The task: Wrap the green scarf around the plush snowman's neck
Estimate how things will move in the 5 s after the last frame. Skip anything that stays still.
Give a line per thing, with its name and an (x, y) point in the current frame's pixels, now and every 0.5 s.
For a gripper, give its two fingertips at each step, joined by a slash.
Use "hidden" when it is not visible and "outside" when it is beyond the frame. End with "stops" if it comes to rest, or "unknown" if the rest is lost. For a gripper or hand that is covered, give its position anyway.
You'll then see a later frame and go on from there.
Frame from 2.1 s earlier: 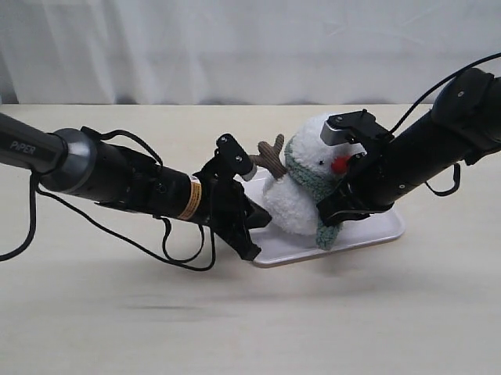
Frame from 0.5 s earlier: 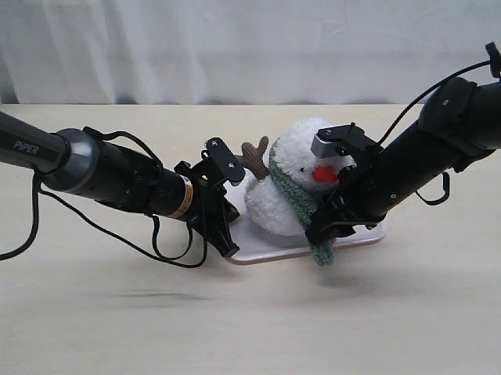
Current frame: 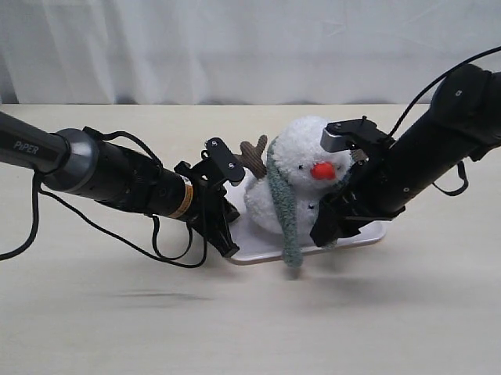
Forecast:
white plush snowman: (297, 175) (301, 176) (302, 176) (302, 176) (302, 177) (303, 183) (303, 186) (303, 186) (302, 184) (302, 178) (304, 176)
green scarf: (305, 198) (299, 201) (301, 202) (301, 202) (301, 204) (302, 207) (303, 210) (302, 210) (302, 206) (301, 201) (301, 200)
robot's left gripper: (237, 221)/(237, 221) (238, 219)/(238, 219) (254, 170)/(254, 170) (274, 83)/(274, 83) (277, 140)/(277, 140) (278, 143)/(278, 143) (286, 157)/(286, 157) (292, 154)/(292, 154) (294, 124)/(294, 124) (327, 136)/(327, 136) (332, 143)/(332, 143)
robot's right gripper: (313, 240)/(349, 225) (329, 185)/(361, 172) (351, 139)/(353, 138) (323, 117)/(326, 116) (312, 150)/(315, 149) (316, 171)/(318, 170) (316, 174)/(318, 174) (316, 176)/(319, 175) (313, 168)/(320, 165) (342, 132)/(366, 123) (340, 198)/(367, 190)

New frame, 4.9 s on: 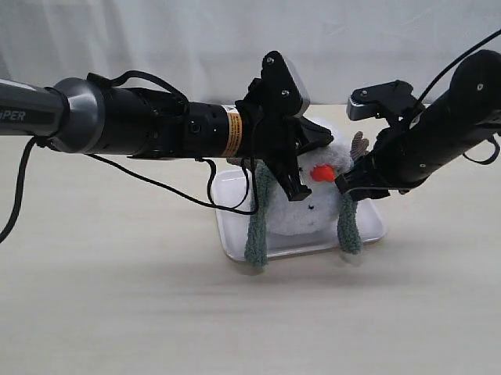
robot's left gripper: (332, 143)/(332, 143) (332, 143)/(332, 143) (332, 143)/(332, 143) (332, 143)/(332, 143) (329, 147)/(329, 147) (326, 114)/(326, 114) (293, 82)/(293, 82) (234, 74)/(234, 74) (180, 73)/(180, 73) (76, 42)/(76, 42) outside
robot's right gripper: (349, 195)/(373, 187) (338, 219)/(363, 213) (348, 239)/(351, 238) (345, 250)/(348, 249) (332, 215)/(368, 207) (352, 147)/(390, 140) (417, 100)/(421, 99) outside outside outside outside

